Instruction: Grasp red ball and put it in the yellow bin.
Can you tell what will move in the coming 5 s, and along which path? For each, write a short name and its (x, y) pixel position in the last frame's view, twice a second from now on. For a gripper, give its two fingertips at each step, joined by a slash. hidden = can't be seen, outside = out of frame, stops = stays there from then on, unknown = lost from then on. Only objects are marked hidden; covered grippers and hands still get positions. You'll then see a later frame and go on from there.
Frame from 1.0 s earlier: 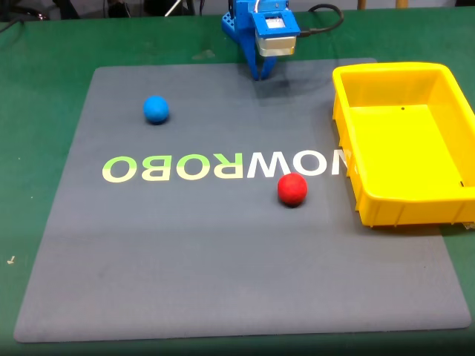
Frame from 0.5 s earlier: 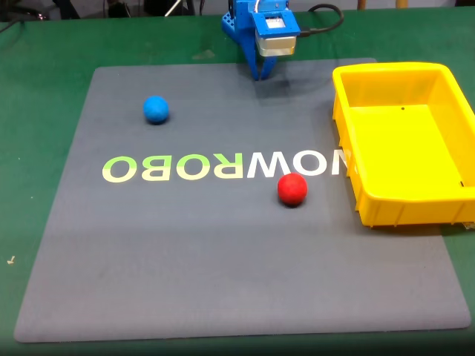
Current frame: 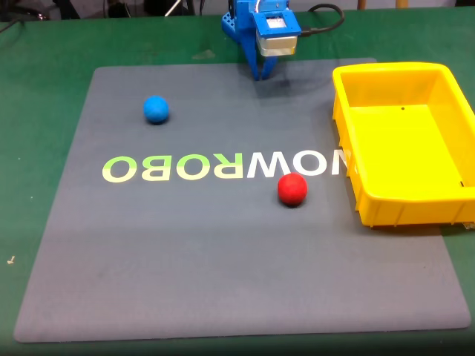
red ball: (292, 188) (292, 188) (292, 188) (292, 188) (292, 188) (285, 190) (294, 169) (344, 93) (378, 78) (402, 101) (424, 115)
blue robot gripper: (258, 79)/(264, 79) (259, 81)/(270, 80) (254, 94)/(302, 88) (250, 143)/(316, 133) (258, 189)/(321, 178) (266, 206)/(306, 201) (283, 186)/(307, 184) (333, 110)/(361, 107) (375, 74)/(410, 64) (392, 64)/(435, 46) (330, 52)/(373, 40)

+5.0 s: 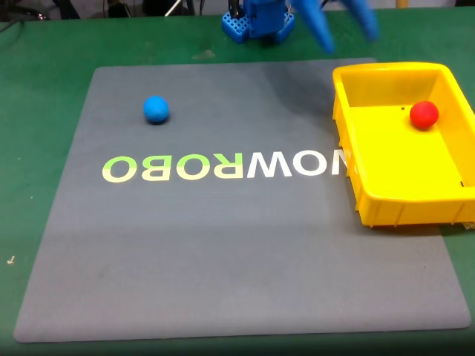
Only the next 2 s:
red ball: (424, 115) (426, 118) (428, 121) stops
blue robot gripper: (330, 52)/(373, 40) (303, 63)/(332, 55) (275, 74)/(290, 70) (258, 80)/(265, 79) (258, 80)/(265, 79)

